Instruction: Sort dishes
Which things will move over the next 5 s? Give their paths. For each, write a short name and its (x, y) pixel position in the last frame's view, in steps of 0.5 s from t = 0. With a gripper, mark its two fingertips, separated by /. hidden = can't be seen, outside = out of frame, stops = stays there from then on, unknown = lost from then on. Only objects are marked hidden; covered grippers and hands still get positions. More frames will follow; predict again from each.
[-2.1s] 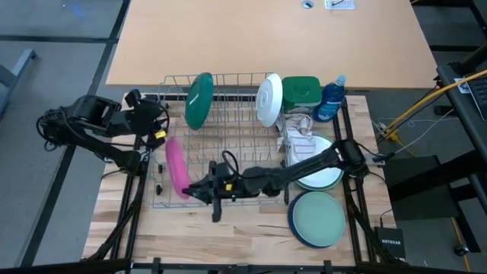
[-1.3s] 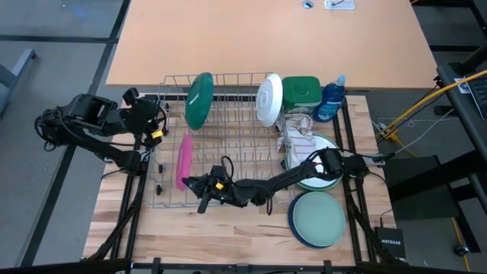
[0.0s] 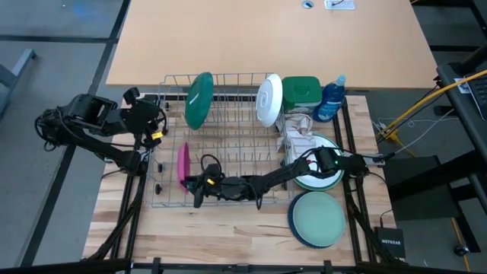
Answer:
robot's left gripper: (163, 110)/(166, 117) (163, 110)/(166, 117) (163, 110)/(166, 117) (163, 110)/(166, 117) (163, 110)/(166, 117) (163, 110)/(166, 117) (177, 122)/(181, 128) (217, 159)/(217, 166) (228, 186)/(227, 193) (226, 200)/(225, 208) (226, 201)/(225, 208)
robot's right gripper: (181, 180)/(183, 177) (177, 181)/(179, 177) (178, 182)/(180, 179) (182, 181)/(184, 177) (196, 179)/(199, 175) (220, 175)/(223, 170) (266, 160)/(270, 154) (293, 180)/(295, 173) (306, 195)/(308, 188) (326, 184)/(327, 178) (336, 182)/(337, 176)

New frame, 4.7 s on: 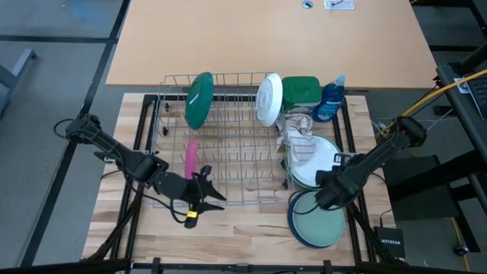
robot's left gripper: (226, 201)/(224, 209) (226, 201)/(225, 208) (226, 201)/(225, 208) (226, 201)/(225, 208) (226, 201)/(225, 208) (226, 201)/(225, 208) (226, 201)/(225, 208) (226, 200)/(225, 208) (226, 200)/(225, 208) (228, 199)/(226, 207) (249, 180)/(248, 188)
robot's right gripper: (337, 181)/(338, 174) (333, 184)/(334, 178) (326, 187)/(326, 181) (326, 187)/(327, 182) (325, 186)/(326, 180) (324, 184)/(326, 178) (319, 179)/(320, 174) (313, 174)/(314, 172) (313, 178)/(314, 177) (315, 184)/(315, 182) (315, 187)/(315, 186)

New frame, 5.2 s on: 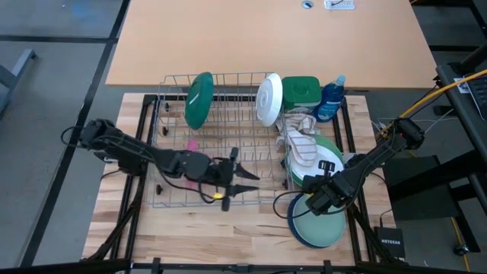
white plate: (317, 164) (317, 164) (317, 165) (317, 161) (316, 155) (315, 150) (315, 149) (314, 147) (315, 144) stops
striped dish towel: (298, 138) (298, 138) (298, 138) (299, 137) (299, 135) (300, 134) (299, 133) (299, 132) (299, 130) stops
light green plate: (314, 161) (314, 161) (314, 161) (314, 160) (315, 158) (315, 154) (315, 152) (315, 150) (315, 147) stops
pale teal plate: (319, 219) (319, 219) (319, 219) (319, 219) (319, 219) (319, 219) (320, 217) (320, 215) (322, 210) (324, 206) (324, 206)
dark blue plate: (314, 220) (314, 220) (314, 220) (314, 220) (314, 220) (314, 220) (315, 217) (315, 215) (316, 212) (317, 208) (317, 208)
robot's left gripper: (259, 181)/(258, 189) (266, 182)/(265, 190) (267, 183)/(265, 191) (268, 191)/(266, 199) stops
robot's right gripper: (315, 187)/(316, 186) (317, 189)/(317, 188) (317, 190)/(317, 189) (314, 184)/(315, 183) (315, 176)/(316, 175) (314, 170)/(315, 169) (314, 170)/(315, 168) (314, 170)/(316, 165) (316, 168)/(318, 163) stops

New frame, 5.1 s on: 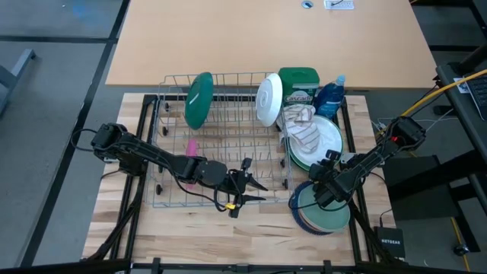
white plate: (315, 142) (314, 142) (315, 152) (318, 161) (320, 165) (320, 168) (323, 175) (325, 178) (320, 179) (319, 174) (319, 167)
light green plate: (315, 145) (315, 145) (315, 151) stops
robot's right gripper: (317, 166)/(319, 161) (314, 167)/(315, 166) (313, 174)/(314, 173) (317, 179)/(317, 178) (322, 180)/(322, 179) (322, 182)/(322, 181) (327, 189)/(327, 188) (331, 194)/(331, 193) (325, 193)/(326, 193) (324, 193)/(324, 192) (328, 189)/(328, 188)

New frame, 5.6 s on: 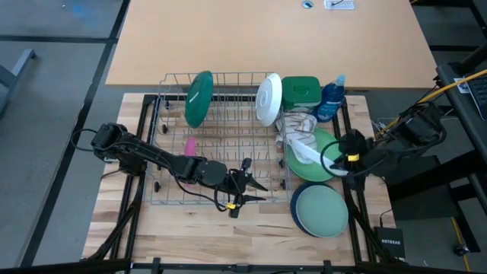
white plate: (319, 158) (310, 135) (300, 114) (283, 103) (267, 92) (253, 84) (250, 86) (254, 90) (253, 91) stops
robot's left gripper: (268, 192)/(266, 199) (266, 189)/(264, 197) (262, 187)/(260, 195) (259, 185)/(257, 193) (254, 188)/(252, 195) (241, 199)/(239, 206) (237, 207)/(235, 214) (236, 211)/(233, 218) stops
robot's right gripper: (330, 167)/(330, 166) (321, 153)/(321, 152) (314, 122)/(314, 122) (283, 101)/(283, 100) (260, 79)/(261, 79) (254, 72)/(255, 72) (249, 75)/(249, 75) stops

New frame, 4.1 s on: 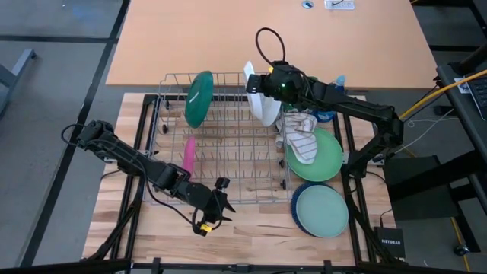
robot's right gripper: (253, 77)/(253, 77) (250, 79)/(251, 79) (251, 78)/(251, 78) (249, 83)/(249, 83) (253, 86)/(254, 86) (254, 91)/(258, 91) (254, 91)/(259, 90) (258, 89)/(264, 88) (264, 84)/(270, 83) (271, 98)/(276, 96) (293, 152)/(296, 146)

